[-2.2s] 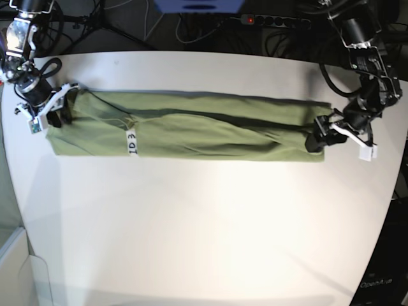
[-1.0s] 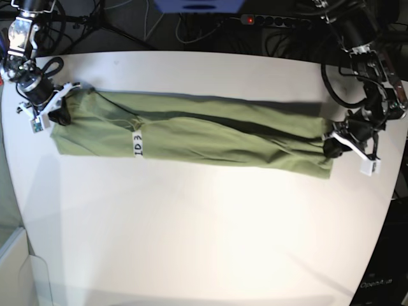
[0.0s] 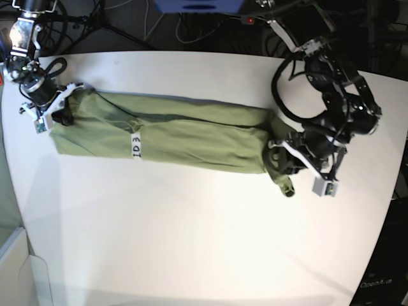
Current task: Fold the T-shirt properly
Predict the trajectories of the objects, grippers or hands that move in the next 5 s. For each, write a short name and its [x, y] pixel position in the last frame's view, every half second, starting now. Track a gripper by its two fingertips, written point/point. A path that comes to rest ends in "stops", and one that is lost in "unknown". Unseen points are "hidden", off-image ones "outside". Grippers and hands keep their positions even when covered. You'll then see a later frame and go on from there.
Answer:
green T-shirt: [170, 133] [164, 132] [158, 132] [154, 132] [153, 132] stops
robot's left gripper: [286, 170]/[283, 170] [247, 167]/[244, 166] [224, 155]/[221, 153] [202, 158]/[199, 157] [191, 152]/[188, 151] [189, 153]/[186, 152] [187, 149]/[184, 148] [177, 165]/[151, 151] [207, 150]/[197, 147] [207, 141]/[203, 140] [207, 140]/[203, 140]
robot's right gripper: [71, 127]/[70, 127] [72, 127]/[70, 127] [72, 127]/[70, 128] [75, 127]/[74, 128] [75, 127]/[74, 128] [77, 127]/[76, 128] [77, 127]/[76, 128] [77, 127]/[76, 128] [76, 128]/[75, 128] [63, 137]/[61, 138] [63, 134]/[52, 136]

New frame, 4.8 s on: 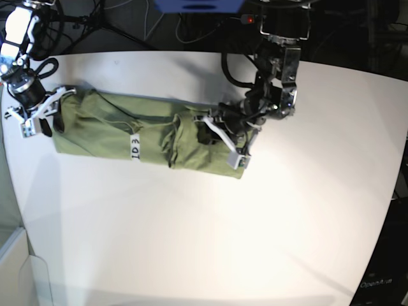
robot's left gripper: [207, 141]/[203, 140] [211, 148]/[207, 147] [184, 172]/[179, 171] [191, 164]/[174, 162] [182, 160]/[165, 159] [176, 157]/[159, 155] [178, 157]/[155, 155] [184, 155]/[161, 155] [193, 148]/[170, 148] [180, 150]/[178, 150] [167, 148]/[165, 147]
robot's right gripper: [60, 135]/[50, 138] [70, 126]/[61, 128] [78, 124]/[68, 127] [77, 125]/[67, 128] [82, 124]/[72, 128] stops

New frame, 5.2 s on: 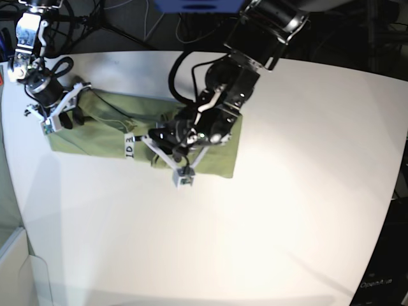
green T-shirt: [145, 133] [142, 133] [138, 132] [135, 135] [134, 133] stops
robot's left gripper: [164, 149]/[162, 148] [160, 152]/[157, 152] [152, 145]/[150, 145] [155, 147]/[153, 147] [144, 141]/[131, 138] [173, 153]/[133, 146] [169, 150]/[168, 150] [204, 148]/[202, 149] [212, 138]/[211, 138] [220, 137]/[219, 137] [225, 128]/[224, 128]
robot's right gripper: [82, 127]/[73, 130] [87, 126]/[78, 129] [87, 125]/[78, 129] [94, 124]/[85, 128] [94, 124]/[84, 127] [94, 124]/[84, 127] [94, 124]/[84, 128] [93, 124]/[84, 128] [93, 124]/[84, 128] [93, 124]/[84, 128] [78, 133]/[68, 137]

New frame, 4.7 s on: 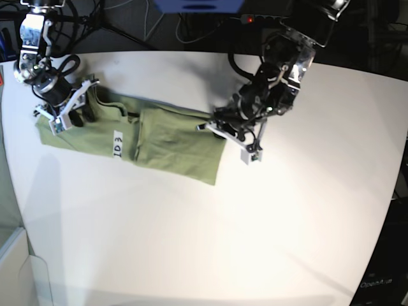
green T-shirt: [133, 134] [136, 131] [138, 129] stops
robot's left gripper: [221, 136]/[220, 137] [228, 125]/[227, 125] [233, 122]/[233, 122] stops
robot's right gripper: [93, 124]/[83, 128] [61, 141]/[50, 144] [48, 133]/[30, 132] [45, 106]/[42, 105] [84, 80]/[70, 81] [91, 78]/[77, 79] [98, 69]/[75, 70] [106, 73]/[77, 75] [101, 81]/[85, 83] [89, 95]/[88, 95] [94, 127]/[93, 128]

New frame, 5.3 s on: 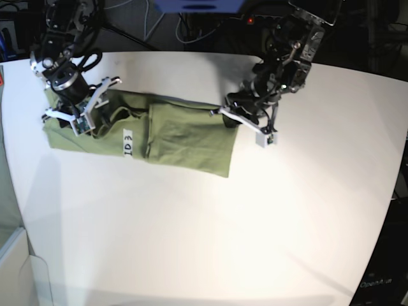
robot's right gripper: [106, 129]/[90, 136] [78, 125]/[59, 132] [55, 126]/[36, 127] [44, 118]/[26, 116] [33, 126]/outside [34, 117]/[0, 111] [38, 123]/[4, 115] [54, 123]/[22, 115] [57, 131]/[26, 121] [77, 128]/[48, 118] [67, 128]/[65, 127]

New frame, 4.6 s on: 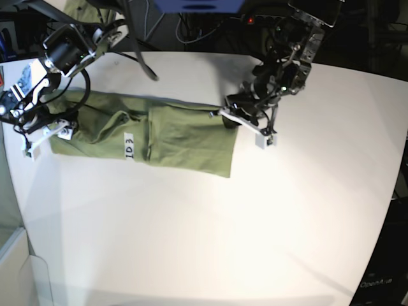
green T-shirt: [142, 131] [142, 132] [147, 136] [167, 139] [182, 143] [200, 143] [198, 142] [195, 140] stops
robot's right gripper: [77, 131]/[49, 121] [67, 129]/[65, 129] [73, 146]/[70, 147] [131, 151]/[128, 153] [175, 147]/[173, 148] [245, 147]/[244, 149] [227, 145]/[225, 147] [218, 145]/[216, 147] [227, 130]/[216, 142] [229, 128]/[214, 147] [217, 129]/[205, 148]

